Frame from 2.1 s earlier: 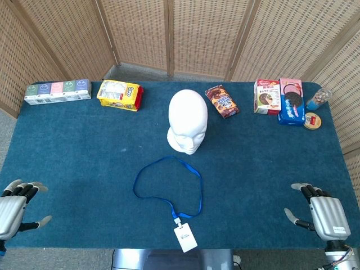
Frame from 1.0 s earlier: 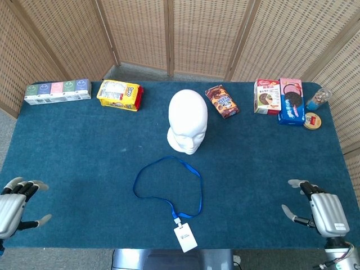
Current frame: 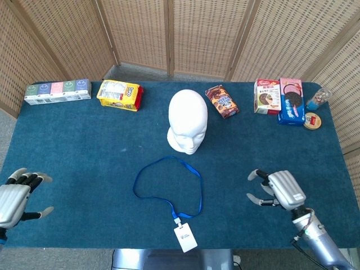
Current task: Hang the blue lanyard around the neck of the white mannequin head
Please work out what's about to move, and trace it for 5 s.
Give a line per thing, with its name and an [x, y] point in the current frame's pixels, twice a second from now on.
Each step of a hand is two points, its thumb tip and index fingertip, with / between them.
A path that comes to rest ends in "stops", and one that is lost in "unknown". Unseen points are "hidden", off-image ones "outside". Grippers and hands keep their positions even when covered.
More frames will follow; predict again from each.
left hand: [53, 208]/[52, 181] [60, 205]/[59, 177] [63, 205]/[63, 178] [65, 205]/[65, 178] stops
right hand: [247, 195]/[249, 179] [225, 198]/[224, 184] [214, 192]/[209, 183] [208, 189]/[200, 181] [202, 190]/[193, 182] [200, 188]/[191, 182] [200, 187]/[193, 182] [200, 187]/[194, 182] stops

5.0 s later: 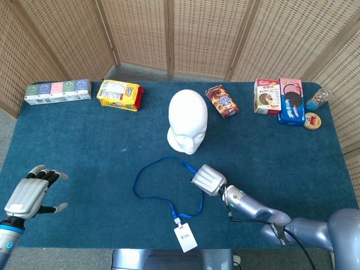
left hand: [67, 204]/[67, 178] [68, 204]/[68, 178] [67, 204]/[68, 179] [68, 204]/[69, 178] [75, 199]/[79, 175] [92, 191]/[103, 172] [109, 189]/[124, 177] [120, 194]/[133, 185] [127, 192]/[139, 183] [132, 190]/[145, 182] [135, 189]/[147, 182]

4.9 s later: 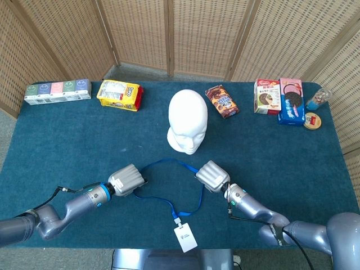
blue lanyard with white badge: [175, 205] [175, 206] [175, 206] [175, 206] [175, 206] [175, 206] [175, 206] [175, 205] [173, 202] [171, 196] [168, 179]
left hand: [134, 189]/[147, 182] [135, 188]/[147, 181] [134, 188]/[146, 182] [137, 187]/[146, 183] [139, 186]/[146, 182] [139, 184]/[143, 181] [139, 183]/[142, 180] [137, 181]/[141, 178] [134, 175]/[137, 173] [131, 168]/[134, 166] [128, 160]/[130, 158]
right hand: [201, 180]/[199, 178] [202, 180]/[200, 178] [202, 180]/[200, 178] [202, 180]/[200, 178] [201, 180]/[199, 178] [201, 180]/[199, 178] [201, 180]/[199, 178] [202, 180]/[200, 177] [203, 180]/[200, 177] [202, 180]/[200, 176] [201, 172]/[200, 168]

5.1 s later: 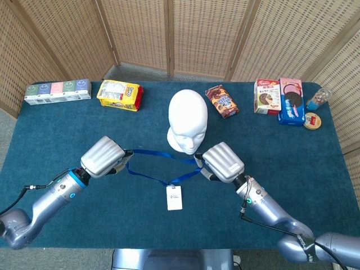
blue lanyard with white badge: [168, 177] [166, 168] [163, 146] [165, 142] [162, 121] [168, 118] [173, 117] [178, 115] [181, 116] stops
left hand: [128, 159]/[129, 156] [125, 151]/[126, 148] [122, 142]/[123, 139] [124, 127]/[124, 124] [126, 113]/[125, 110] [133, 104]/[133, 100] [140, 101]/[140, 98] [141, 102]/[141, 98] [138, 103]/[138, 99] [132, 108]/[133, 104] [132, 109]/[134, 105]
right hand: [201, 170]/[200, 167] [201, 160]/[200, 156] [201, 148]/[200, 144] [198, 129]/[198, 125] [195, 111]/[195, 107] [198, 99]/[197, 95] [206, 93]/[206, 89] [214, 92]/[214, 88] [220, 92]/[219, 88] [222, 95]/[221, 91] [225, 95]/[223, 91]

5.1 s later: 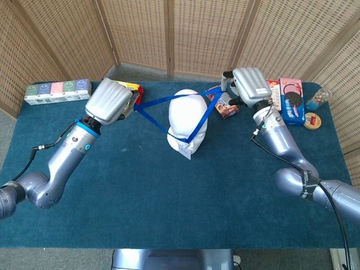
blue lanyard with white badge: [182, 115] [185, 117] [186, 117] [185, 118] [184, 118] [184, 120] [182, 133] [176, 155] stops
left hand: [133, 109]/[135, 105] [136, 111]/[138, 107] [136, 114]/[138, 109] [134, 115]/[137, 110] [133, 116]/[136, 110] [133, 117]/[137, 110] [133, 121]/[137, 110] [130, 125]/[133, 111] [123, 134]/[112, 118] [88, 161]/[74, 148] [63, 193]/[49, 181]
right hand: [226, 95]/[224, 91] [230, 95]/[229, 90] [232, 96]/[232, 92] [231, 98]/[231, 93] [229, 98]/[229, 94] [229, 100]/[229, 95] [230, 103]/[231, 96] [232, 102]/[235, 97] [240, 110]/[242, 103] [261, 140]/[264, 133] [283, 170]/[287, 164]

